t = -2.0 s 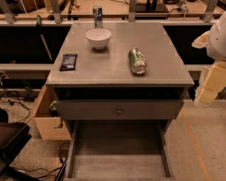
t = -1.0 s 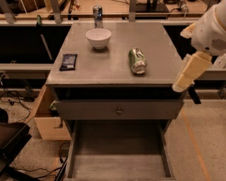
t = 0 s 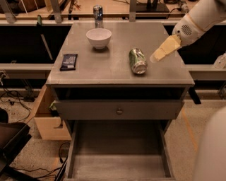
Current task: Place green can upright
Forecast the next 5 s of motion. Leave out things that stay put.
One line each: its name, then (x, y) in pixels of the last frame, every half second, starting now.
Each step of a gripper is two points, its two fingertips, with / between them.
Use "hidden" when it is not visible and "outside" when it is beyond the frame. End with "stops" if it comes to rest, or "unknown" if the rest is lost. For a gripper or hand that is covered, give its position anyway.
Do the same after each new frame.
robot gripper: (152, 60)/(178, 40) (153, 53)/(178, 46) (152, 51)/(178, 48) (140, 45)/(175, 44) (130, 40)/(172, 38) (126, 40)/(170, 38) (125, 44)/(169, 42) (124, 47)/(168, 47) (121, 49)/(163, 50) (122, 56)/(161, 57) (127, 61)/(157, 60)

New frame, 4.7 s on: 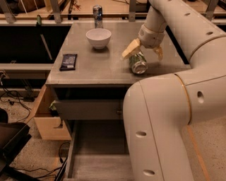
green can: (138, 61) (143, 61) (143, 61) (142, 62) (142, 62) (149, 51) (158, 37) (165, 21) (170, 12) (172, 13) (171, 24)
robot gripper: (122, 58)/(160, 59) (129, 62)/(156, 61) (132, 63)/(152, 60) (132, 63)/(150, 59) (132, 63)/(150, 59) (138, 52)/(156, 49) (146, 36)/(162, 32) (153, 18)/(165, 14) (158, 8)/(168, 5) (161, 8)/(169, 5) (161, 20)/(169, 15)

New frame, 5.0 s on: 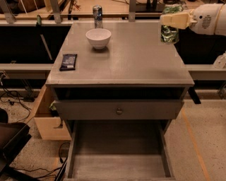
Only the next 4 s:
green can: (171, 24) (168, 32) (163, 37) (160, 41) (159, 43) (155, 47) (153, 52) (152, 56) (151, 58)
robot gripper: (161, 20)/(169, 15) (158, 27)/(167, 23) (154, 33)/(163, 28) (151, 37)/(159, 32) (150, 39)/(159, 35) (146, 45)/(157, 38) (144, 50)/(155, 42) (144, 55)/(155, 47) (143, 57)/(154, 50)

